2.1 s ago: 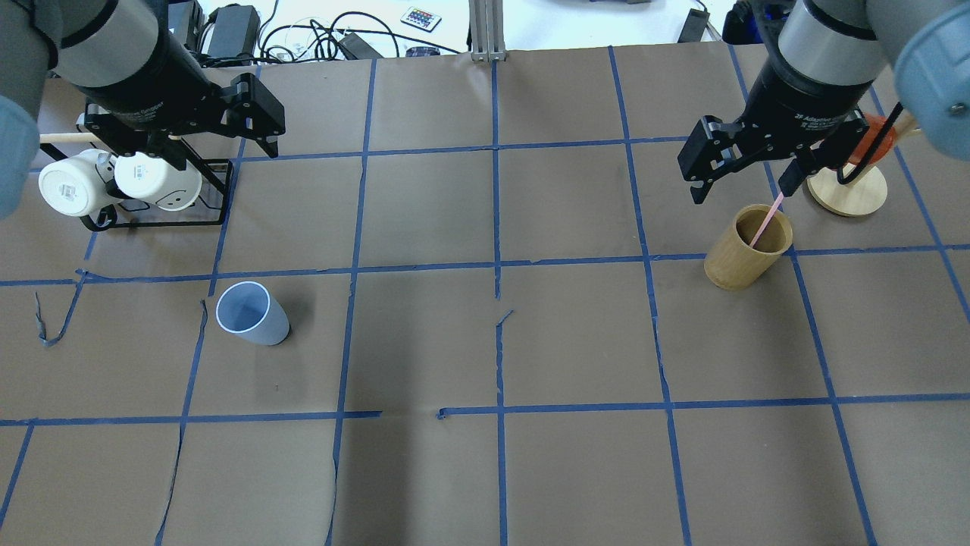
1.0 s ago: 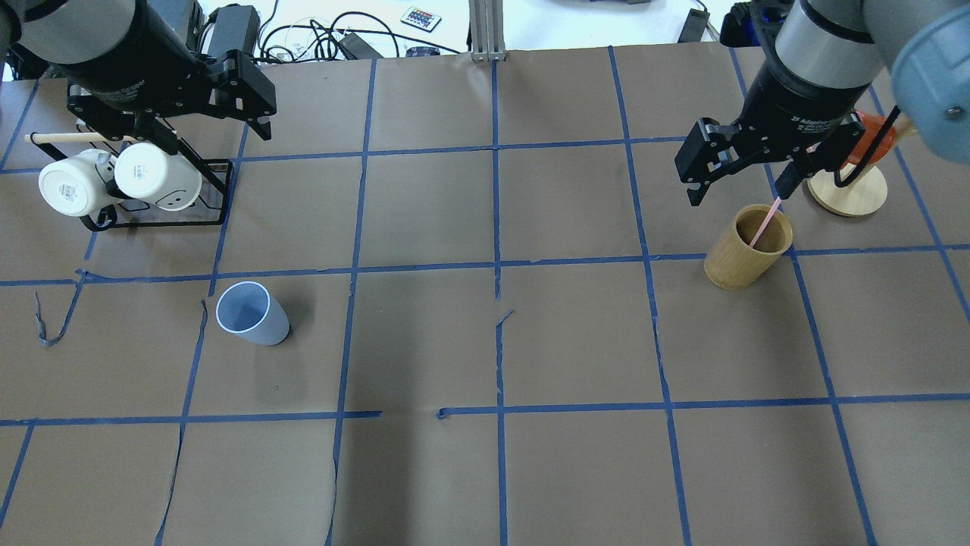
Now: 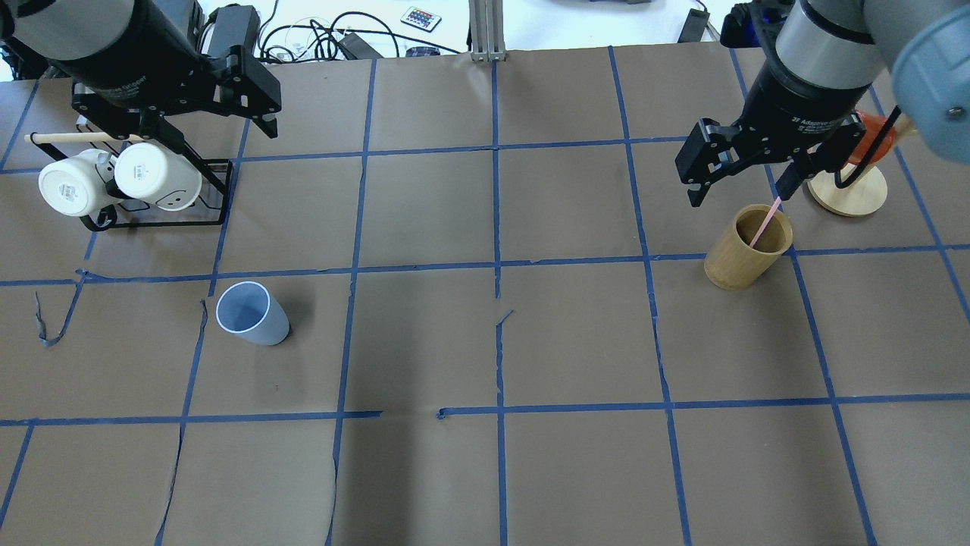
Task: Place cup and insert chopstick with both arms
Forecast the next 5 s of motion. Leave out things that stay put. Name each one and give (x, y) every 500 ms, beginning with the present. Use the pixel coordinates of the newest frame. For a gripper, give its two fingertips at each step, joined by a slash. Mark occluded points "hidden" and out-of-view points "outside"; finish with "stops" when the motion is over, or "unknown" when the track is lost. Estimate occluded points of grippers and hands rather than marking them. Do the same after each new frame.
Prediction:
light blue cup: (253, 312) (253, 312) (253, 312) (253, 312) (253, 312) (253, 312) (263, 300) (308, 267) (398, 252) (462, 269) (490, 295)
pink chopstick: (770, 214) (770, 214) (770, 214) (770, 214) (770, 214) (770, 214) (770, 214) (770, 213) (769, 210) (772, 204) (781, 192)
robot's left gripper: (184, 145)/(269, 129) (130, 159)/(215, 151) (67, 236)/(139, 230) (141, 297)/(201, 288) (178, 315)/(236, 303) (206, 328)/(252, 316) (230, 320)/(237, 318) (286, 270)/(289, 269) (377, 265)/(380, 264) (441, 285)/(444, 283) (467, 308)/(470, 307)
robot's right gripper: (695, 200)/(776, 195) (700, 200)/(781, 196) (755, 178)/(833, 186) (769, 173)/(834, 185) (770, 170)/(824, 184) (771, 169)/(810, 180) (782, 164)/(802, 169) (785, 161)/(801, 165) (792, 159)/(798, 161) (794, 146)/(800, 148) (811, 131)/(817, 133)

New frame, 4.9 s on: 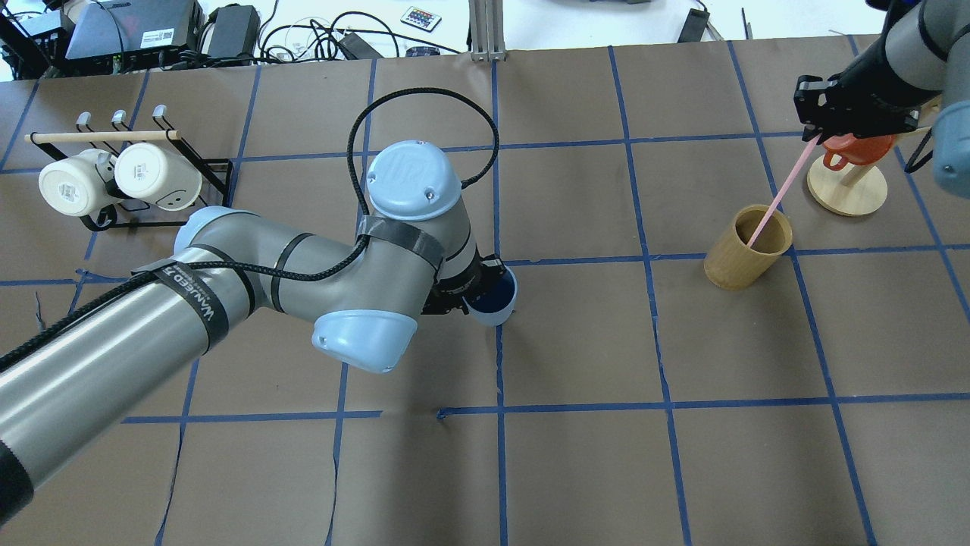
pink chopstick: (781, 196) (786, 155) (757, 127) (650, 127) (565, 156) (499, 188) hidden hidden hidden (491, 267) (491, 267)
robot's left gripper: (465, 306)/(467, 304) (472, 320)/(479, 316) (440, 284)/(484, 263) (298, 205)/(366, 187) (173, 164)/(256, 159) (140, 162)/(228, 155) (137, 163)/(225, 155) (140, 164)/(228, 156) stops
robot's right gripper: (808, 134)/(815, 136) (847, 75)/(855, 77) (786, 42)/(794, 44) (671, 50)/(678, 51) (568, 101)/(575, 103) (505, 146)/(512, 148) (502, 165)/(509, 167) (498, 184)/(505, 186) (491, 184)/(509, 188) (462, 157)/(536, 173) (517, 132)/(594, 145)

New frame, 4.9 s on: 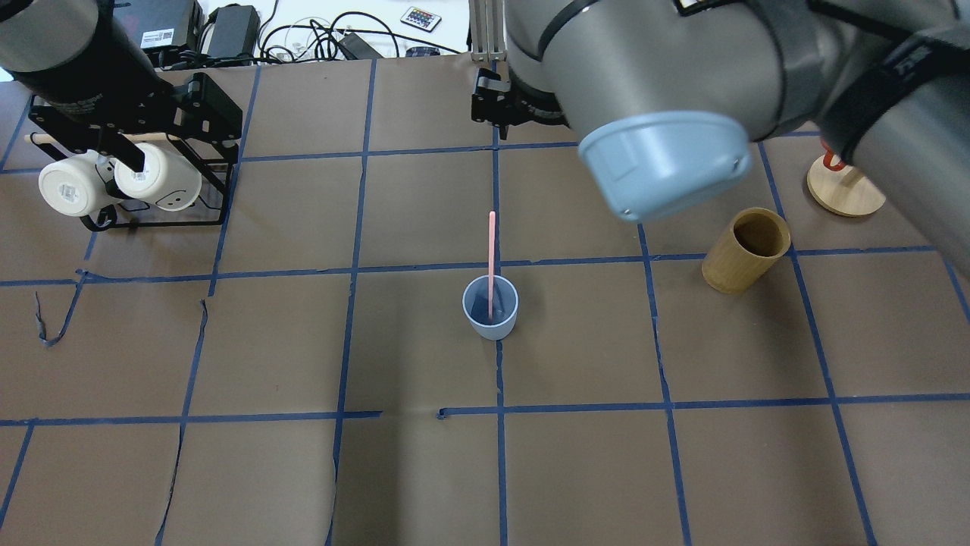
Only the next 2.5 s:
robot's right gripper: (507, 132)/(584, 146) (621, 138)/(699, 146) (708, 165)/(788, 164) (717, 195)/(803, 197) (719, 207)/(808, 206) (715, 209)/(803, 207)

